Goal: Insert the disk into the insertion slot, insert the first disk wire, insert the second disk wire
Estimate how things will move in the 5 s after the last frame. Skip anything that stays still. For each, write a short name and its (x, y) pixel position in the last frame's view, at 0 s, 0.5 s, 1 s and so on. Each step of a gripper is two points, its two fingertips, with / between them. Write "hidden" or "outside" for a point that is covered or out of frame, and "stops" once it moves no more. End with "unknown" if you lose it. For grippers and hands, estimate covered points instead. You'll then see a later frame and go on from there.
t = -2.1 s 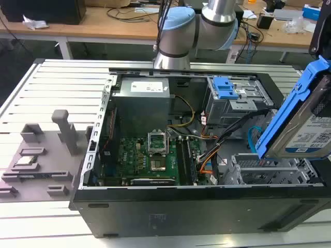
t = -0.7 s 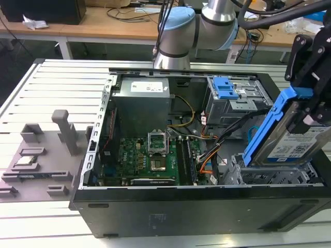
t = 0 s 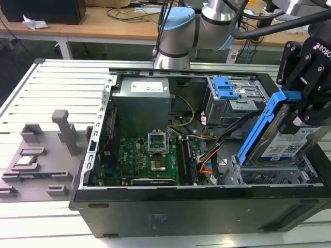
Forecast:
hard disk in blue caddy: (289, 131) (285, 136) (281, 140) (278, 143) (268, 159) (256, 177) (253, 181) stops
black two-finger gripper: (285, 131)/(282, 123) (281, 136)/(278, 128) (278, 140)/(276, 131) (276, 143)/(274, 134) (274, 147)/(269, 135) (272, 150)/(265, 136) (272, 149)/(265, 136) (272, 146)/(267, 136) (272, 144)/(268, 136) (277, 140)/(274, 133) (272, 139)/(268, 131)

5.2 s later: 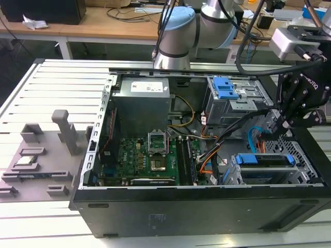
red and orange power cable: (262, 145) (262, 145) (262, 145) (262, 145) (262, 145) (262, 145) (262, 145) (262, 146) (264, 147) (268, 148) (268, 149)
black two-finger gripper: (269, 138)/(266, 131) (269, 138)/(266, 131) (270, 139)/(267, 132) (270, 139)/(267, 133) (270, 139)/(268, 134) (270, 139)/(268, 135) (270, 141)/(269, 137) (271, 143)/(270, 139) (273, 147)/(272, 143) (278, 156)/(277, 152) (279, 157)/(277, 154)

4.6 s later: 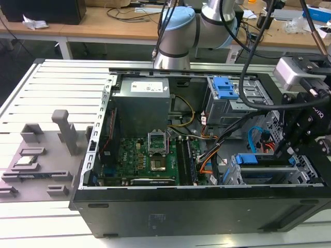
black two-finger gripper: (279, 158)/(278, 154) (279, 157)/(277, 154) (277, 157)/(276, 153) (277, 157)/(275, 154) (276, 158)/(274, 154) (275, 158)/(274, 154) (280, 155)/(277, 148) (284, 152)/(279, 143) (286, 150)/(281, 141) (287, 148)/(282, 138) (289, 146)/(284, 135)

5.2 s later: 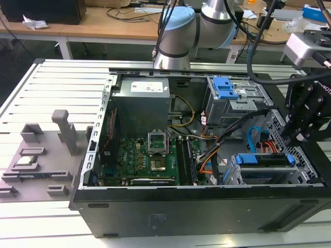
black two-finger gripper: (290, 145)/(284, 134) (285, 141)/(280, 131) (275, 139)/(270, 129) (263, 139)/(259, 129) (262, 139)/(259, 131) (262, 138)/(260, 133) (263, 141)/(260, 137) (263, 145)/(261, 142) (264, 149)/(262, 146) (265, 152)/(263, 148) (266, 154)/(264, 150)

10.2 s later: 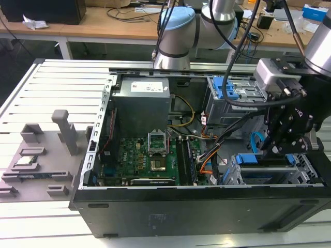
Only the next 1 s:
black two-finger gripper: (267, 158)/(263, 149) (270, 148)/(266, 139) (273, 142)/(268, 134)

